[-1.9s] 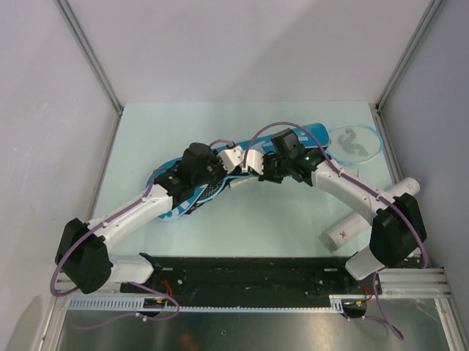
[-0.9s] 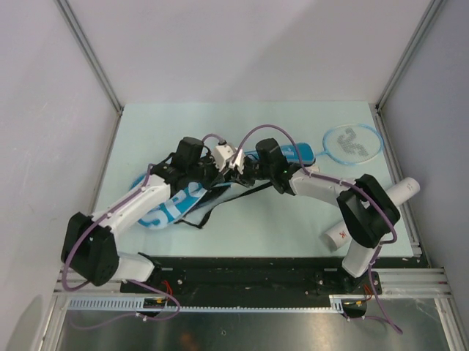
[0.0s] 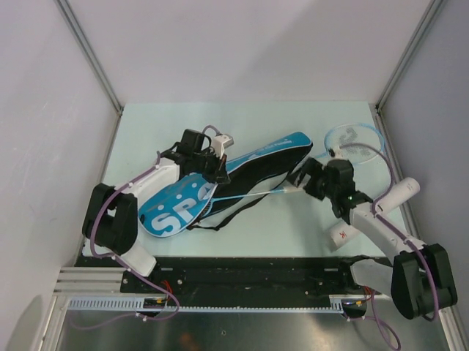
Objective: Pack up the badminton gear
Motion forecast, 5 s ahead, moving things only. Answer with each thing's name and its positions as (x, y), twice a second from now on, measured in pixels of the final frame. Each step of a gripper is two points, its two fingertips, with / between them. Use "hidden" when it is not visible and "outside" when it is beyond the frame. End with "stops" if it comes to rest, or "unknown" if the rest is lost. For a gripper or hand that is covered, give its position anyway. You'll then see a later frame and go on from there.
blue racket bag: (218, 187) (218, 187) (218, 187) (216, 187) (213, 190) (210, 196) (211, 191) (215, 181) (215, 181) (217, 176) (212, 157)
blue badminton racket A: (224, 198) (224, 199) (224, 199) (226, 195) (228, 187) (226, 189) (224, 187) (222, 182) (223, 181) (222, 176) (214, 157)
robot's left gripper: (230, 181)/(230, 181) (231, 181)/(231, 181) (232, 181)/(232, 181) (232, 181)/(232, 181) (229, 185)/(229, 185) (232, 187)/(232, 187) (226, 167)/(226, 167) (220, 162)/(220, 162) (220, 161)/(220, 161) (219, 158)/(219, 158) (201, 148)/(201, 148)
robot's right gripper: (287, 177)/(303, 186) (302, 181)/(307, 195) (304, 180)/(309, 191) (305, 183)/(306, 183) (289, 158)/(289, 159) (276, 145)/(277, 147) (252, 140)/(259, 147) (260, 144)/(277, 153) (266, 146)/(275, 156) (263, 150)/(263, 150) (247, 119)/(247, 119)

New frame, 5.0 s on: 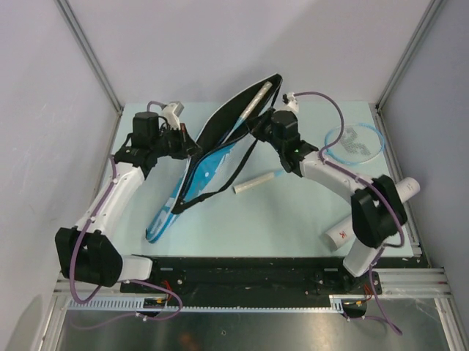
blue racket bag: (212, 155) (195, 178) (191, 178) (192, 178) (192, 178) (192, 178) (189, 178) (191, 178) stops
blue badminton racket A: (213, 155) (193, 177) (188, 178) (189, 178) (189, 178) (189, 178) (186, 177) (189, 177) stops
blue badminton racket B: (312, 160) (312, 160) (312, 160) (312, 160) (312, 160) (303, 153) (297, 157) (295, 158) (295, 158) (295, 158) (281, 134)
robot's left gripper: (200, 148)/(200, 148) (199, 158)/(199, 158) (196, 158)/(196, 158) (198, 158)/(198, 158) (197, 158)/(197, 158) (196, 157)/(196, 157) (192, 156)/(192, 156) (196, 157)/(196, 157) stops
robot's right gripper: (247, 123)/(247, 123) (249, 143)/(268, 151) (283, 164)/(298, 177) (277, 168)/(287, 179) (274, 170)/(279, 177) (279, 169)/(280, 170) (299, 143)/(299, 143) (279, 161)/(301, 167) (281, 163)/(295, 170) (289, 166)/(289, 166) (284, 149)/(284, 149)

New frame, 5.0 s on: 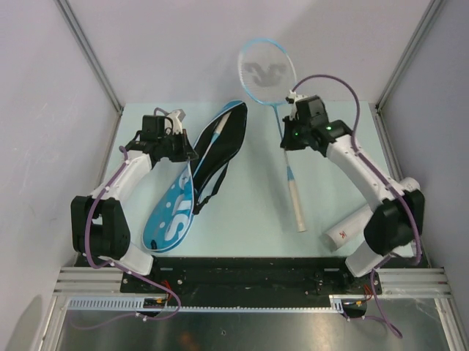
blue racket bag: (193, 177) (190, 178) (193, 178) (208, 177) (214, 180) (217, 183) (217, 183) (219, 185) (220, 188) (222, 191) (225, 195)
blue badminton racket A: (191, 177) (188, 177) (190, 178) (202, 180) (209, 181) (211, 184) (210, 184) (211, 187) (213, 191) (215, 193) (218, 198)
blue badminton racket B: (280, 132) (280, 157) (286, 182) (280, 184) (257, 187) (232, 187) (229, 183) (228, 183) (226, 186) (227, 188) (229, 193)
robot's left gripper: (197, 156)/(197, 156) (194, 156)/(194, 156) (199, 158)/(199, 158) (210, 161)/(210, 161) (223, 169)/(223, 169) (226, 175)/(226, 175) (227, 172)/(227, 172) (226, 170)/(226, 170) (227, 172)/(227, 172) (229, 174)/(229, 174) (233, 177)/(233, 177)
robot's right gripper: (283, 146)/(283, 146) (297, 173)/(297, 173) (304, 186)/(304, 186) (299, 191)/(299, 191) (259, 180)/(259, 180) (234, 184)/(234, 184) (230, 185)/(229, 173) (255, 192)/(270, 172) (292, 165)/(308, 174) (296, 155)/(300, 163) (288, 152)/(290, 155)

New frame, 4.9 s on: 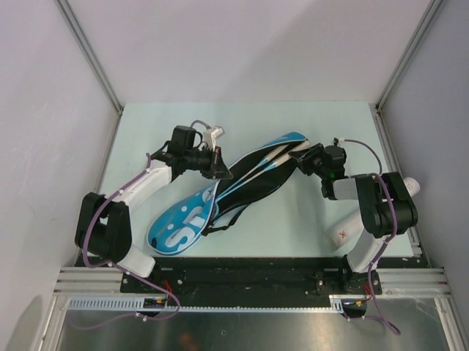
blue racket bag: (224, 194) (232, 205) (229, 201) (229, 200) (229, 199) (247, 184) (254, 176) stops
blue badminton racket A: (218, 197) (225, 209) (221, 206) (222, 204) (223, 201) (243, 184) (250, 178) stops
blue badminton racket B: (229, 191) (230, 208) (225, 204) (227, 201) (230, 198) (247, 183) (253, 177) stops
robot's left gripper: (233, 176)/(233, 176) (243, 186)/(243, 186) (237, 180)/(237, 180) (237, 179)/(237, 179) (235, 177)/(239, 178) (208, 168)/(222, 179) (229, 197)/(240, 215) (228, 200)/(228, 200) (225, 203)/(225, 203) stops
robot's right gripper: (290, 153)/(292, 157) (277, 145)/(277, 145) (283, 146)/(298, 151) (244, 213)/(249, 198) (232, 212)/(232, 212) (251, 195)/(251, 195) (259, 186)/(259, 186) (258, 185)/(276, 177) (244, 191)/(247, 191) (239, 192)/(242, 191) (238, 193)/(241, 192)

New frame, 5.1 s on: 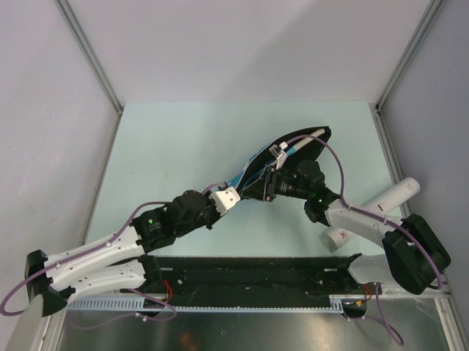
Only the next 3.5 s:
blue racket bag: (253, 178) (252, 178) (250, 182) (249, 189) (253, 189) (255, 175) (256, 163) (255, 171)
blue badminton racket A: (248, 181) (248, 181) (247, 185) (248, 191) (252, 190) (254, 177) (255, 165) (255, 171)
blue badminton racket B: (251, 179) (251, 179) (250, 184) (250, 190) (254, 189) (256, 176) (257, 163) (257, 170)
robot's left gripper: (225, 204)/(225, 204) (225, 204)/(225, 205) (225, 204)/(225, 204) (220, 208)/(220, 208) (219, 206)/(219, 207) (226, 198)/(226, 199) (235, 188)/(242, 198) (238, 178)/(252, 197)
robot's right gripper: (238, 193)/(240, 193) (238, 195)/(238, 195) (276, 171)/(276, 171) (338, 153)/(338, 153) (346, 144)/(346, 144) (346, 132)/(363, 138) (323, 141)/(344, 147) (321, 141)/(346, 145)

